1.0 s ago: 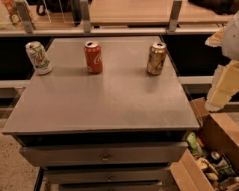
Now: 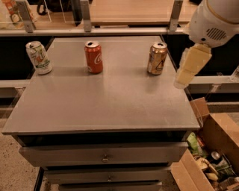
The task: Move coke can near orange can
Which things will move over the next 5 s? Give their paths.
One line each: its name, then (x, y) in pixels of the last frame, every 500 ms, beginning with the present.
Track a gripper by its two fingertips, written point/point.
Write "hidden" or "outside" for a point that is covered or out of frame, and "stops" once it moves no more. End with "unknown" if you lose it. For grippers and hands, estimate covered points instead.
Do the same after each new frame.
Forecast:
robot gripper: (180, 86)/(179, 74) (153, 74)/(154, 63) (134, 66)/(136, 55) (121, 60)/(123, 50) (117, 62)/(119, 51) (109, 65)/(111, 54) (103, 68)/(105, 56) (99, 68)/(100, 56) (94, 67)/(96, 56) (90, 66)/(92, 54) (87, 65)/(89, 53)

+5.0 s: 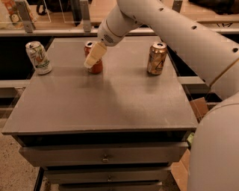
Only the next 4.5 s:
red coke can: (94, 57) (94, 57) (94, 57) (94, 57) (99, 51) (107, 46) (115, 44) (123, 45) (130, 46) (134, 50)
robot gripper: (87, 65)/(89, 53) (87, 64)/(88, 53) (87, 62)/(89, 52) (88, 58)/(89, 52) (93, 52)/(93, 46) (102, 47)/(102, 41) (110, 44)/(110, 39) (118, 46)/(118, 40) (125, 47)/(125, 41) (127, 52)/(128, 43)

